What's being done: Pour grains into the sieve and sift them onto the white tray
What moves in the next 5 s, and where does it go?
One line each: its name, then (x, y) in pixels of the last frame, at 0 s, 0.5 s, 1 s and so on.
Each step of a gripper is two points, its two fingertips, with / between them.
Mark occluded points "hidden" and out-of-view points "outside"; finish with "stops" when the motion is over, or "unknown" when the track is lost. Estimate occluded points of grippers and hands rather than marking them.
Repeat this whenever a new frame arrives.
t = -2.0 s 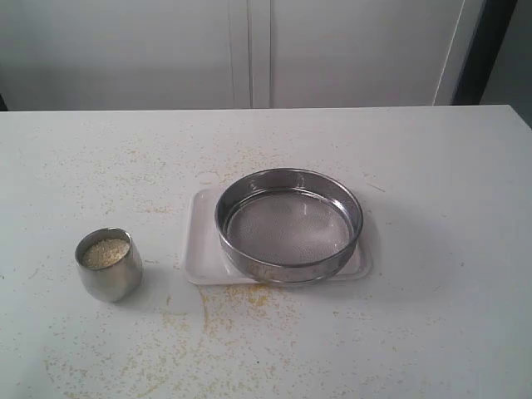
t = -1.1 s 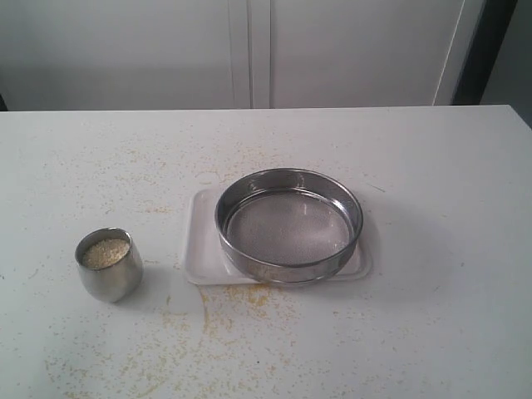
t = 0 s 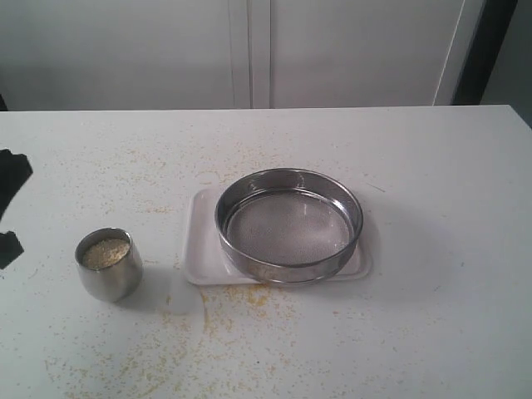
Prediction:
small steel cup: (109, 264) (109, 264) (109, 264) (109, 264) (109, 264) (109, 264) (107, 262) (104, 251) (86, 206) (81, 164) (131, 135)
robot's left gripper: (10, 121)/(24, 128) (52, 145)/(103, 172) (86, 149)/(137, 178) (106, 174)/(155, 202) (123, 186)/(169, 210) (135, 202)/(178, 224) (138, 213)/(180, 235) (145, 214)/(180, 241) (125, 162)/(163, 183) (125, 134)/(162, 152) (172, 103)/(219, 130)

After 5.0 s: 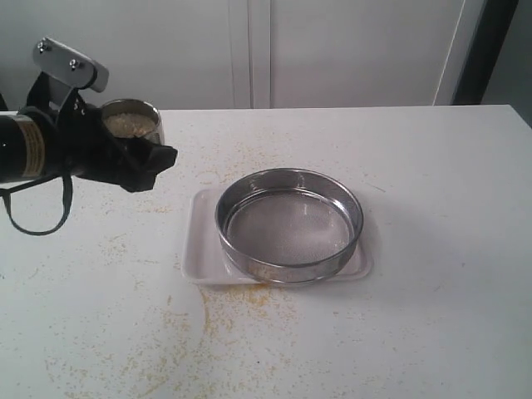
small steel cup: (131, 135) (192, 114) (230, 124) (263, 141) (264, 146) (265, 150) (263, 159) (260, 169) stops
robot's left gripper: (172, 103)/(219, 130) (235, 71)/(287, 99) (277, 92)/(329, 131) (310, 101)/(351, 156) (315, 96)/(347, 159) (324, 96)/(348, 164) (328, 107)/(345, 175) (331, 123)/(340, 191) (334, 129)/(335, 197) (335, 128)/(331, 196) (332, 141)/(323, 206)

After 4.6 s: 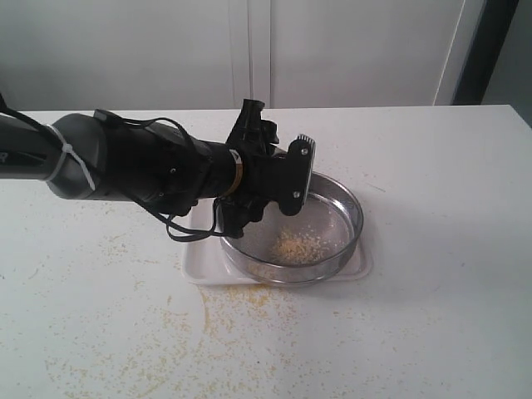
small steel cup: (261, 172) (262, 171) (263, 170) (263, 170) (268, 162) (269, 161) (267, 159) (261, 155) (268, 150) (278, 151) (266, 157)
robot's left gripper: (335, 128)/(331, 196) (331, 144)/(321, 208) (333, 146)/(316, 207) (338, 133)/(320, 194) (343, 121)/(318, 179) (348, 121)/(320, 179) (353, 118)/(318, 173) (341, 112)/(294, 154) (370, 123)/(316, 163) (405, 111)/(343, 149) (385, 124)/(325, 157)

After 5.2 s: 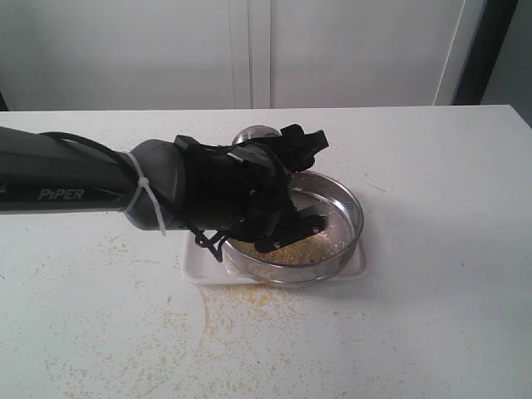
small steel cup: (261, 160) (267, 161) (235, 149) (216, 142) hidden (104, 111) (108, 119) (112, 127) (120, 149) (130, 181) (132, 185)
robot's left gripper: (365, 120)/(308, 156) (364, 118)/(309, 159) (342, 108)/(295, 158) (258, 52)/(259, 125) (166, 31)/(200, 96) (139, 28)/(194, 66) (143, 30)/(200, 44) (123, 62)/(173, 61) (146, 107)/(191, 106) (156, 135)/(199, 134) (156, 140)/(199, 141)

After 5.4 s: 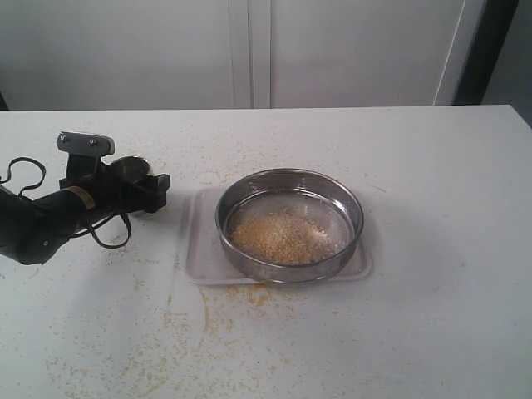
robot's left gripper: (160, 133)/(205, 135) (151, 100)/(200, 106) (124, 53)/(175, 64) (97, 64)/(101, 65) (2, 130)/(6, 131) outside outside stops

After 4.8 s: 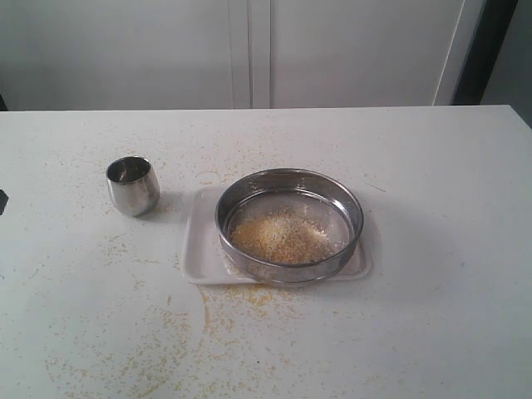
robot's right gripper: outside outside (518, 124)/(518, 124) (447, 146)/(447, 146) (374, 172)/(380, 169) (331, 178)/(373, 162) (325, 189)/(365, 177) (323, 199)/(361, 187) (325, 212)/(357, 202) (334, 209)/(341, 207) (338, 202)/(341, 201)

